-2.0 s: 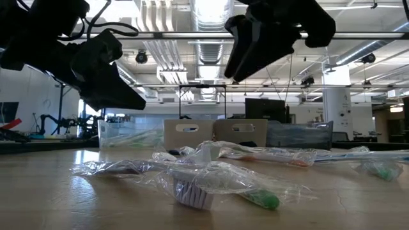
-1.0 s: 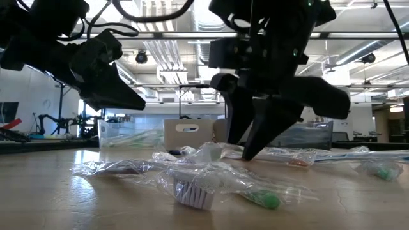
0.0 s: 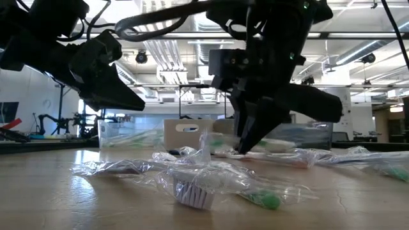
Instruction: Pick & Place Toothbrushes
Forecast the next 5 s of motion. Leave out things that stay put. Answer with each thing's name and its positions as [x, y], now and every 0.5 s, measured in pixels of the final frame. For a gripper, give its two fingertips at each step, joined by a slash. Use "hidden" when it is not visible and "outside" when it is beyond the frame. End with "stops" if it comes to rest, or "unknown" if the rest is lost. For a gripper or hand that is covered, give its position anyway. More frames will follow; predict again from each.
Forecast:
green and white wrapped toothbrush: [247, 143] [247, 79] [233, 39] [228, 18] [228, 13] [228, 12] [229, 9] [230, 6] stops
robot's left gripper: [142, 107]/[142, 104] [141, 109]/[141, 106] [143, 105]/[144, 102] [155, 81]/[155, 79] [158, 72]/[157, 74] [180, 48]/[180, 48] [200, 58]/[201, 60] [209, 43]/[209, 43] [215, 26]/[215, 24] [217, 23]/[217, 21] [236, 29]/[237, 28]
robot's right gripper: [241, 153]/[238, 151] [238, 89]/[237, 89] [214, 26]/[213, 27] [215, 1]/[215, 2] outside outside outside outside stops

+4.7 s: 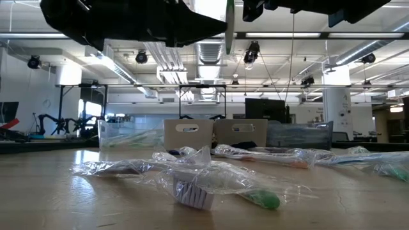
green and white wrapped toothbrush: [230, 5] [230, 5] [230, 5] [229, 8] [226, 11] [207, 11] [175, 31] [154, 68] [145, 92] [139, 107] [136, 116]
robot's left gripper: [223, 28]/[223, 26] [236, 29]/[237, 28] [236, 29]/[237, 29] [236, 30]/[237, 29] [234, 35]/[235, 34] [208, 39]/[208, 38] [169, 57]/[170, 56] [145, 81]/[146, 81] [129, 102]/[130, 102] [125, 114]/[126, 115] [122, 121]/[123, 121]
robot's right gripper: outside outside outside outside outside [278, 13]/[271, 24] [278, 17]/[275, 26] [277, 20]/[275, 27] [277, 22]/[275, 27] stops

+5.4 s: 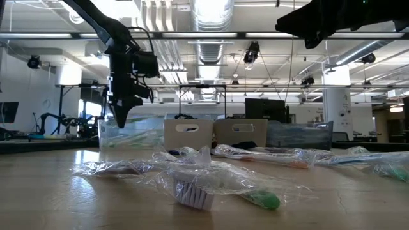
green and white wrapped toothbrush: [134, 121] [132, 131] [134, 135] stops
robot's left gripper: [120, 126]/[120, 126] [117, 135]/[118, 136] [119, 139]/[120, 140] [118, 137]/[120, 140] [118, 131]/[121, 134] [122, 104]/[126, 106] [126, 87]/[130, 89] [79, 113]/[81, 117] [93, 127]/[94, 127] [99, 127]/[99, 127] [107, 126]/[107, 126]

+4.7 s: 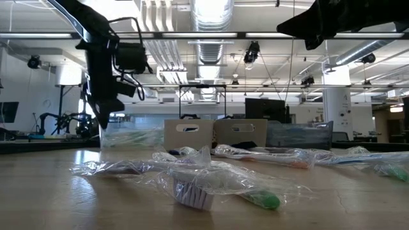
robot's left gripper: [104, 126]/[104, 126] [110, 126]/[110, 126] [119, 126]/[119, 126] [128, 94]/[128, 94] [138, 63]/[138, 63] [150, 33]/[150, 32] [151, 40]/[151, 40] [149, 31]/[149, 31] stops
robot's right gripper: [277, 30]/[277, 30] [277, 30]/[277, 30] [277, 31]/[277, 31] [277, 31]/[277, 31] [277, 31]/[277, 32] [271, 30]/[271, 30] outside outside [229, 28]/[229, 29] [298, 15]/[298, 15] [317, 12]/[318, 14]

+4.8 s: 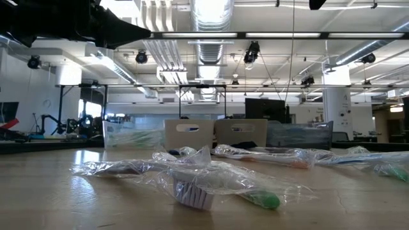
blue and white wrapped toothbrush: [364, 159] [364, 159] [364, 159] [364, 159] [364, 159] [364, 159] [363, 159] [360, 158] [349, 148] [335, 116] [325, 75]
orange and white wrapped toothbrush: [263, 157] [263, 157] [263, 157] [263, 157] [263, 157] [263, 157] [263, 157] [263, 157] [258, 157] [252, 158] [252, 158]
robot's right gripper: [315, 10]/[315, 11] [322, 25]/[326, 30] [330, 46]/[338, 51] [323, 72]/[335, 81] [335, 116]/[352, 122] [339, 145]/[354, 150] [342, 164]/[357, 167] [341, 164]/[349, 165] [343, 163]/[345, 163] [330, 123]/[331, 123] [318, 80]/[318, 80]

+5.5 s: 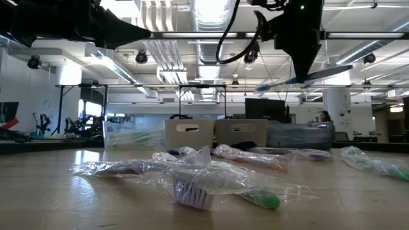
blue and white wrapped toothbrush: [304, 79] [298, 71] [293, 76] [291, 95] [288, 107] [290, 115] [291, 124] [293, 132] stops
robot's right gripper: [303, 83]/[304, 82] [295, 69]/[296, 69] [292, 77]/[292, 77] [290, 98]/[290, 97] [290, 109]/[290, 109] [289, 116]/[290, 115] [291, 129]/[291, 129] [288, 138]/[288, 137] [285, 136]/[286, 134] [284, 134]/[287, 130] [280, 128]/[282, 125]

